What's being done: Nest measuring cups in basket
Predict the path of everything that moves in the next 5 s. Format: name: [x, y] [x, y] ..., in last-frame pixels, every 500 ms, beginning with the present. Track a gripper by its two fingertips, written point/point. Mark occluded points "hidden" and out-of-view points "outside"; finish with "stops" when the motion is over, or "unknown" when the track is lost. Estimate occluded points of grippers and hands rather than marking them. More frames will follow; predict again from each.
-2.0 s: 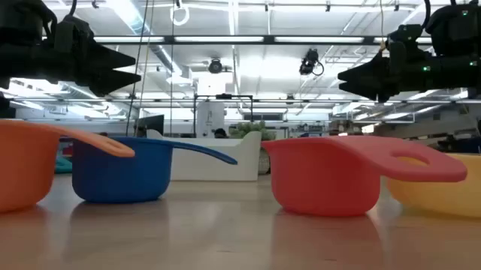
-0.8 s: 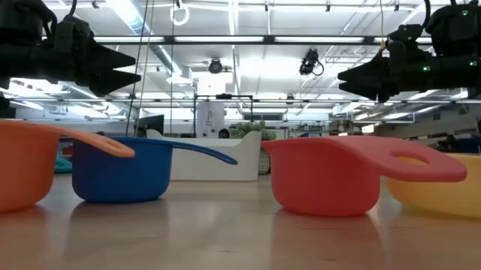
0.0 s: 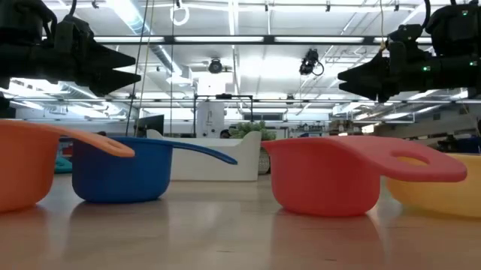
robot's left gripper: [140, 78]/[135, 62] [140, 68]/[135, 47] [140, 61]/[133, 39] [139, 49]/[131, 27] [147, 58]/[128, 36] [130, 73]/[94, 37] [120, 59]/[70, 10] [109, 77]/[54, 25] [100, 103]/[40, 50] [125, 82]/[56, 22] [137, 76]/[78, 31]
robot's right gripper: [337, 78]/[338, 87] [337, 75]/[338, 84] [337, 64]/[339, 78] [337, 48]/[337, 65] [329, 42]/[322, 61] [312, 53]/[309, 68] [298, 38]/[294, 58] [273, 50]/[272, 69] [251, 60]/[249, 77] [269, 38]/[260, 68] [318, 67]/[304, 94]

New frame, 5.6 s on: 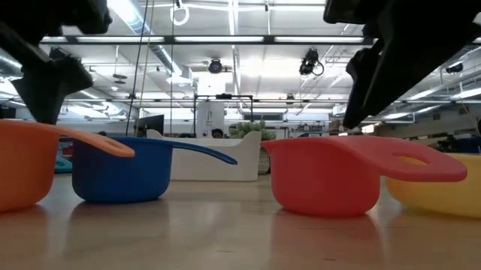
blue measuring cup: [131, 167] [131, 167] [131, 167] [131, 167] [131, 167] [131, 167] [131, 167] [131, 167] [132, 167] [141, 166] [176, 166]
robot's left gripper: [48, 128]/outside [41, 152]/outside [116, 102]/[66, 84] [223, 125]/[184, 133] [277, 127]/[239, 144] [241, 104]/[207, 105] [175, 124]/[168, 106] [162, 146]/[181, 140] [154, 157]/[169, 157] [167, 160]/[170, 162] [185, 155]/[180, 158]
robot's right gripper: [362, 117]/[344, 127] [328, 107]/[315, 121] [332, 97]/[316, 114] [366, 48]/[349, 66] [393, 49]/[373, 59] [384, 71]/[374, 76] [383, 97]/[375, 97] [391, 105]/[375, 101] [397, 102]/[375, 99] [399, 98]/[375, 98] [387, 100]/[368, 100]

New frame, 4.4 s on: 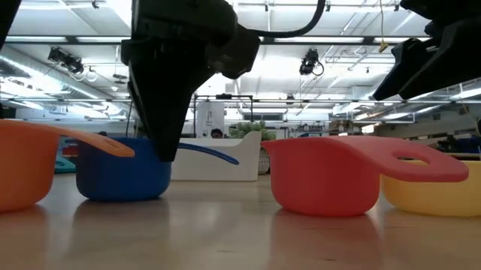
blue measuring cup: [133, 167] [172, 166] [187, 165] [166, 158] [174, 119] [149, 79] [123, 77] [79, 78] [30, 123] [0, 149] [0, 149]
orange measuring cup: [12, 162] [12, 162] [12, 162] [12, 162] [12, 162] [12, 162] [12, 162] [9, 162] [4, 161] stops
robot's left gripper: [163, 160]/[168, 162] [186, 156]/[180, 159] [175, 155]/[174, 156] [148, 134]/[148, 134] [155, 96]/[155, 96] [123, 52]/[123, 52] [105, 49]/[105, 49] [37, 24]/[37, 24] outside [0, 30]/outside [98, 57]/[77, 51]
robot's right gripper: [399, 99]/[375, 99] [392, 100]/[371, 100] [368, 83]/[356, 93] [363, 77]/[354, 91] [363, 78]/[354, 90] [363, 79]/[353, 90] [361, 77]/[350, 88] [359, 79]/[348, 89] [356, 74]/[345, 85] [357, 75]/[346, 88] [326, 61]/[309, 76]

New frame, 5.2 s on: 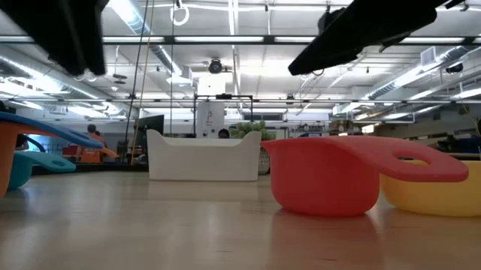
blue measuring cup: [0, 149] [0, 149] [0, 149] [0, 149] [0, 149] [0, 149] [0, 149] [0, 149] [0, 149] [1, 152] [53, 153]
orange measuring cup: [0, 160] [0, 160] [0, 160] [0, 160] [0, 160] [0, 160] [0, 160] [0, 160] [0, 160] [0, 161] [51, 160]
robot's left gripper: [99, 78]/[78, 79] [95, 110]/[77, 119] [99, 114]/[81, 121] [92, 112]/[75, 111] [86, 79]/[67, 69] [82, 80]/[63, 71] [80, 81]/[60, 72] [76, 82]/[54, 71] stops
robot's right gripper: [306, 61]/[289, 74] [230, 40]/[222, 62] [163, 60]/[171, 83] [56, 90]/[101, 100] [7, 145]/[75, 137] [32, 141]/[74, 147] [55, 142]/[72, 146] [18, 123]/[52, 135] [41, 152]/[66, 154] [68, 160]/[80, 160] [155, 152]/[155, 152]

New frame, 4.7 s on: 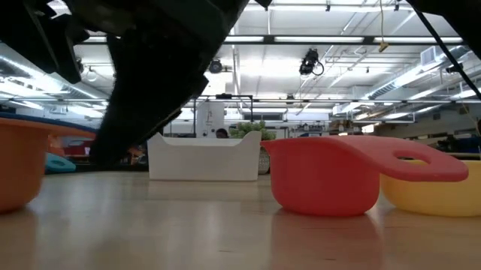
blue measuring cup: [2, 153] [87, 153] [147, 153] [160, 155] [157, 157] stops
orange measuring cup: [0, 161] [85, 159] [146, 159] [159, 160] [156, 162] stops
robot's left gripper: [76, 82]/[54, 71] [75, 82]/[53, 70] [86, 75]/[61, 65] [111, 67]/[92, 67] [74, 83]/[39, 91] [77, 41]/[21, 35] [138, 55]/[94, 56] [197, 55]/[161, 57] [266, 68]/[243, 69] [291, 109]/[276, 114] [320, 90]/[314, 88]
robot's right gripper: [100, 161]/[108, 161] [207, 167]/[201, 166] [248, 157]/[240, 155] [242, 127]/[246, 130] [234, 95]/[271, 112] [264, 82]/[288, 85] [293, 51]/[306, 50] [309, 49]/[314, 50] [350, 70]/[349, 70] [371, 73]/[368, 77] [367, 69]/[361, 71]

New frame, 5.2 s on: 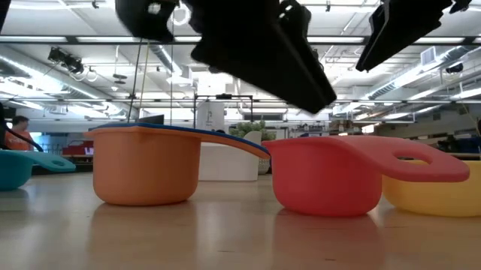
blue measuring cup: [156, 157] [156, 157] [156, 157] [156, 157] [156, 157] [156, 157] [156, 157] [165, 156] [173, 157] stops
orange measuring cup: [155, 163] [155, 163] [155, 163] [155, 163] [155, 163] [155, 163] [155, 163] [164, 163] [172, 164] stops
red measuring cup: [345, 173] [345, 173] [345, 173] [343, 173] [355, 120] [329, 59] [219, 70] [179, 104] [176, 136] [176, 149] [176, 149]
robot's left gripper: [333, 101]/[323, 109] [313, 132]/[288, 149] [297, 154]/[277, 168] [295, 156]/[293, 157] [322, 95]/[322, 95] [308, 35]/[309, 34] [206, 40]/[206, 39] [162, 101]/[163, 101] [178, 101]/[190, 95] [177, 67]/[186, 60] [123, 68]/[121, 70]
robot's right gripper: [364, 70]/[358, 70] [371, 84]/[364, 82] [363, 76]/[355, 77] [365, 77]/[356, 78] [371, 74]/[361, 75] [379, 50]/[368, 55] [395, 45]/[379, 50] [407, 38]/[385, 45] [406, 37]/[384, 44] [414, 37]/[389, 46] [416, 30]/[389, 43]

